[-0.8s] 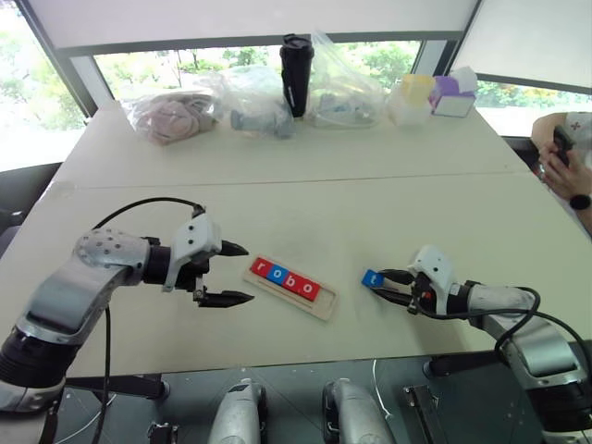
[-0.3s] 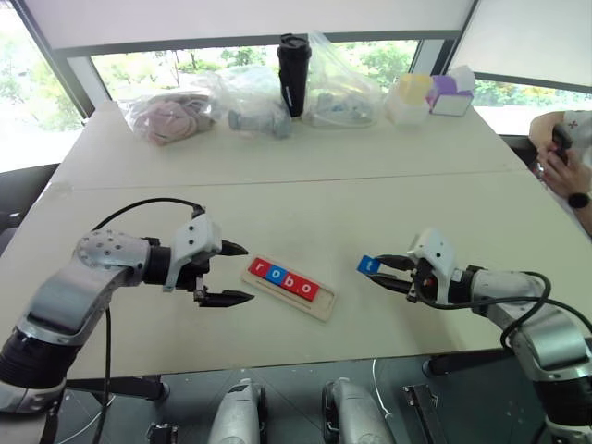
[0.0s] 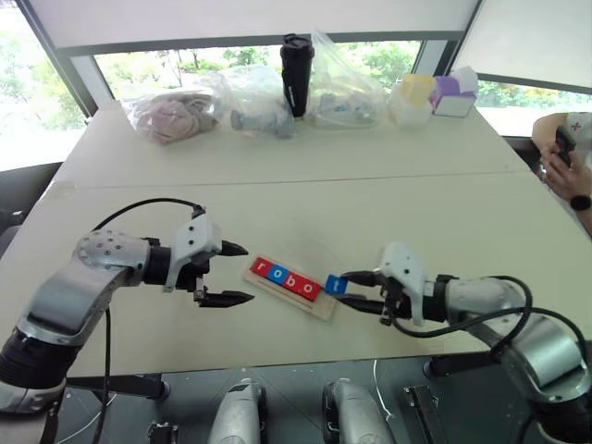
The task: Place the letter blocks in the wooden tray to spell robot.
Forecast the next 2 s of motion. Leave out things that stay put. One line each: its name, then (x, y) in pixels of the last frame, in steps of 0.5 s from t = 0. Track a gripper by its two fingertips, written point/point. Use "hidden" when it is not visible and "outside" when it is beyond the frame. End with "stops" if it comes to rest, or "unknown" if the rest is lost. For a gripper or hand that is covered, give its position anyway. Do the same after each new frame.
blue letter t block: (336, 285) (333, 297) (327, 296) stops
right gripper: (339, 276)/(333, 296) (337, 289)/(329, 306) (331, 287)/(325, 306) stops

